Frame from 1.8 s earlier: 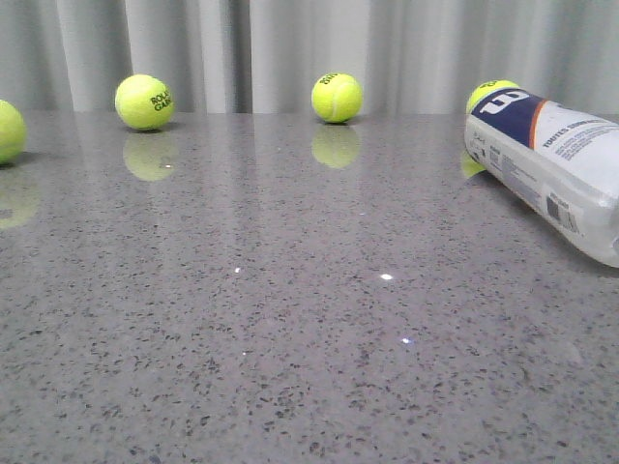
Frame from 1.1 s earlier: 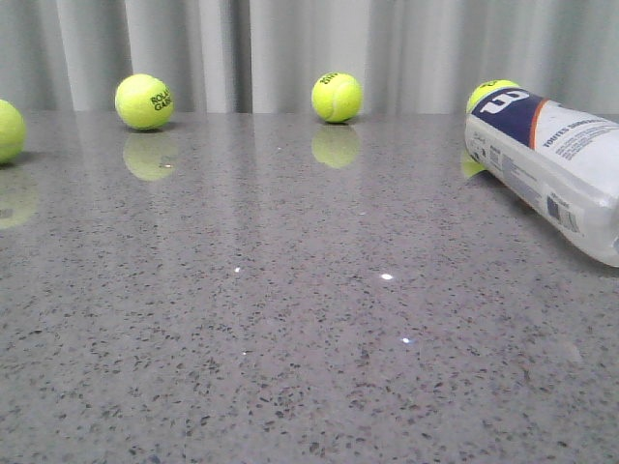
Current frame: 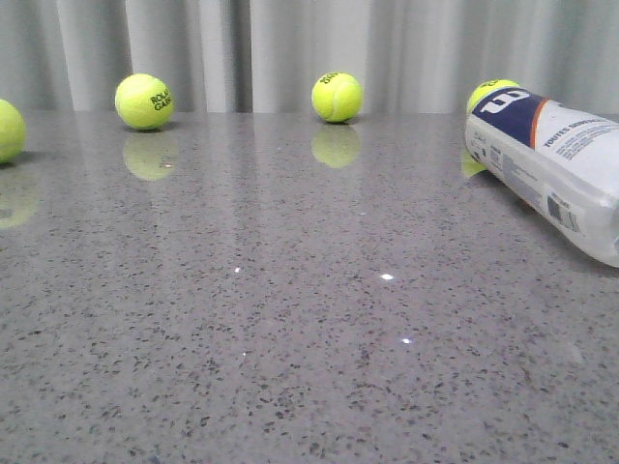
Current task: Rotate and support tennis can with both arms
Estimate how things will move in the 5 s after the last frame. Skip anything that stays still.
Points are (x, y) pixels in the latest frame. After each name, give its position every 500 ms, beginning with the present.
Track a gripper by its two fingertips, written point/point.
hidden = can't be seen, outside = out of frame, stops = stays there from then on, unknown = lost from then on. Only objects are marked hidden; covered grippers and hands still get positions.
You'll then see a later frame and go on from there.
white and blue tennis can: (557, 164) (557, 164) (557, 164) (559, 162) (520, 52) (431, 112) (360, 160) stops
robot's right gripper: outside outside (534, 94)/(612, 101) (518, 132)/(580, 136) (468, 27)/(513, 22) (354, 112)/(348, 74) (330, 167)/(320, 128) (333, 179)/(320, 132) (335, 167)/(321, 119) (335, 163)/(321, 115) (336, 157)/(326, 110)

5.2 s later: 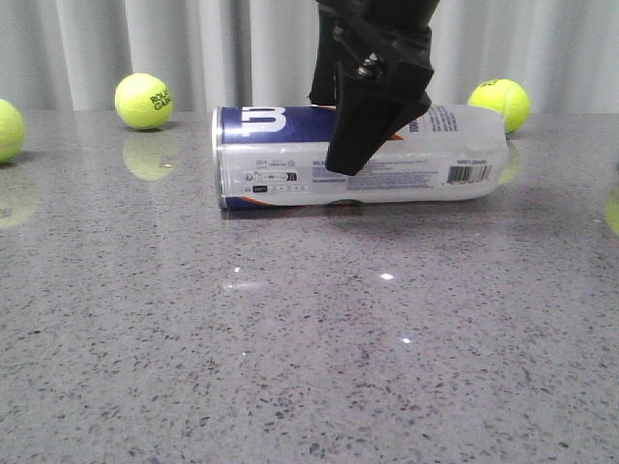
white and blue tennis can: (358, 156) (358, 156) (358, 156) (353, 149) (343, 136) (337, 129) (337, 129) (342, 136) (349, 146) (345, 140) (336, 128)
robot's right gripper: (333, 142)/(326, 96) (339, 142)/(331, 96) (354, 83)/(359, 43) outside outside outside outside stops

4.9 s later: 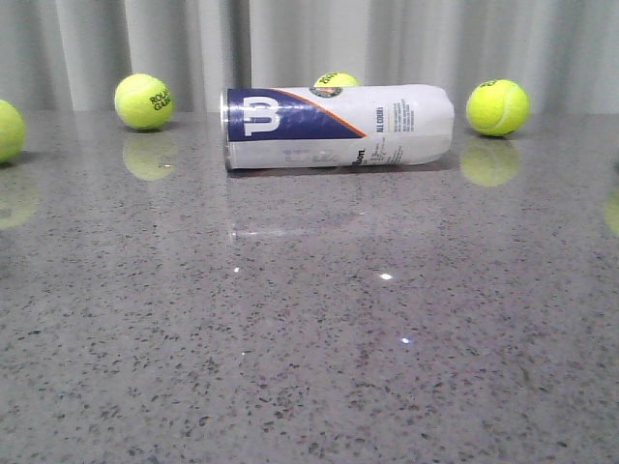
white and blue tennis can: (336, 127) (340, 132) (344, 138) (346, 141) (343, 134) (339, 126) (331, 98) (273, 29) (111, 19) (60, 88) (10, 158)
robot's left gripper: outside outside outside (82, 68)/outside (162, 127)/(194, 65) (235, 132)/(265, 76) (259, 89)/(261, 85) outside outside outside outside

